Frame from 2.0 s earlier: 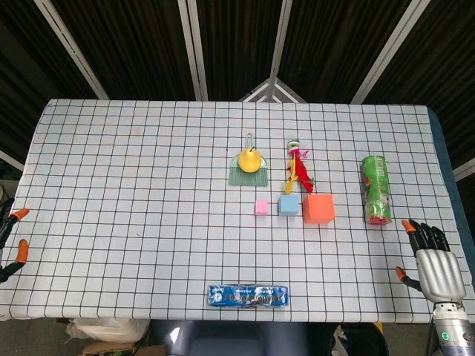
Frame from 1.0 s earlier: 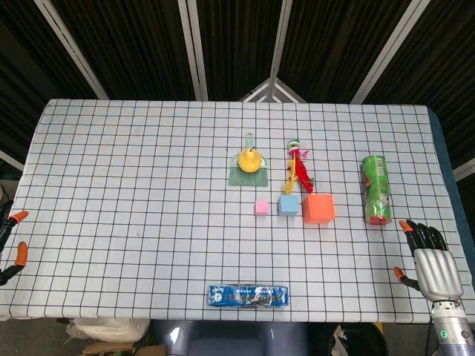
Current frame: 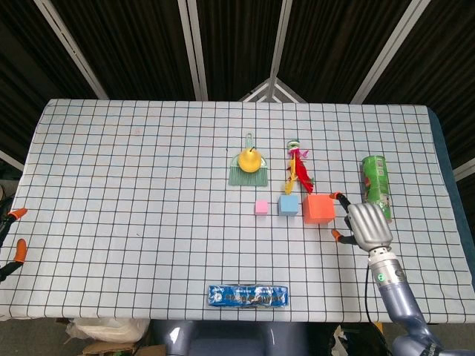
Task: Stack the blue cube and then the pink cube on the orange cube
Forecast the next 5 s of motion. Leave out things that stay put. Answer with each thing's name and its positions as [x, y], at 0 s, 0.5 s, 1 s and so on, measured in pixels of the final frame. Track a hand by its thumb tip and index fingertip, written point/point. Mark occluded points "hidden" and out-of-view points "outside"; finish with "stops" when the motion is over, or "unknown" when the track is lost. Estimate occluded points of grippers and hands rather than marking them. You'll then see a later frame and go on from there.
blue cube: [288, 205] [288, 205] [288, 205] [288, 205] [288, 205] [288, 205] [287, 204] [299, 199] [315, 201] [317, 204] [318, 204]
right hand: [333, 231]/[331, 196] [300, 220]/[299, 186] [287, 215]/[287, 182] [286, 218]/[285, 187] [286, 218]/[285, 188] [286, 217]/[286, 189] [286, 215]/[285, 189] [297, 211]/[297, 184] [315, 215]/[312, 186] [318, 218]/[314, 188] [320, 217]/[315, 187]

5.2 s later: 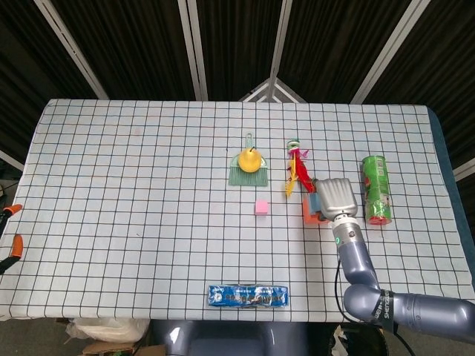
right hand: [321, 217]/[315, 187] [324, 216]/[319, 187] [326, 216]/[321, 187] [325, 215]/[320, 187] [326, 215]/[320, 187] [326, 217]/[320, 187] [328, 220]/[319, 180] [332, 230]/[323, 186] [308, 233]/[299, 189] [285, 231]/[280, 191] [272, 229]/[269, 193]

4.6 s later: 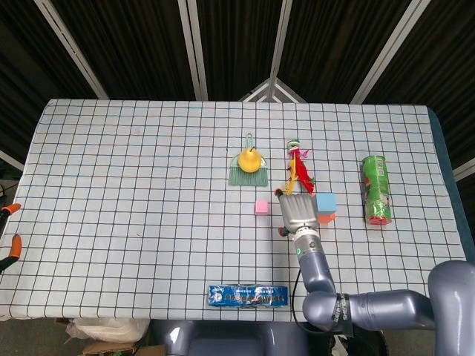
pink cube: [261, 208] [261, 208] [261, 208] [262, 209] [263, 210] [263, 211] [260, 210] [265, 204] [301, 197] [315, 196] [323, 197]
left hand: [17, 235]/[20, 205] [16, 235]/[19, 205] [14, 235]/[17, 204] [13, 235]/[15, 204] [13, 235]/[15, 204] [14, 235]/[16, 204] [14, 235]/[17, 204] [12, 235]/[15, 204] [11, 235]/[14, 204] stops
right hand: [281, 231]/[277, 192] [269, 228]/[268, 193] [262, 226]/[261, 195] [260, 225]/[260, 196] [262, 223]/[261, 199] [262, 221]/[262, 200] [258, 219]/[258, 199] [262, 214]/[263, 193] [298, 207]/[299, 186] [311, 206]/[313, 185] [319, 207]/[320, 186]

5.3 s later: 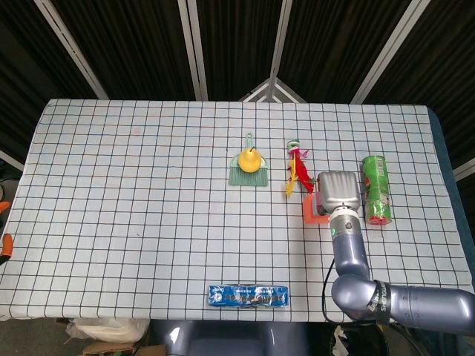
right hand: [320, 209]/[321, 188] [324, 209]/[325, 186] [328, 208]/[329, 185] [328, 209]/[328, 186] [327, 209]/[327, 186] [327, 208]/[325, 177] [329, 208]/[325, 173] [328, 208]/[324, 177] [325, 206]/[322, 181] [324, 205]/[322, 184] [323, 206]/[321, 186]

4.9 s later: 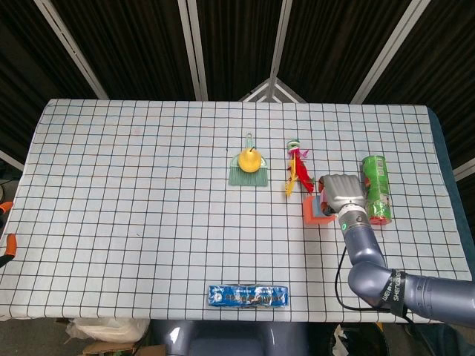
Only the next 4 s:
right hand: [324, 206]/[321, 185] [321, 206]/[318, 186] [323, 207]/[320, 186] [324, 208]/[321, 187] [324, 212]/[320, 183] [325, 220]/[319, 175] [327, 222]/[320, 171] [384, 263]/[384, 207] [394, 296]/[397, 240]

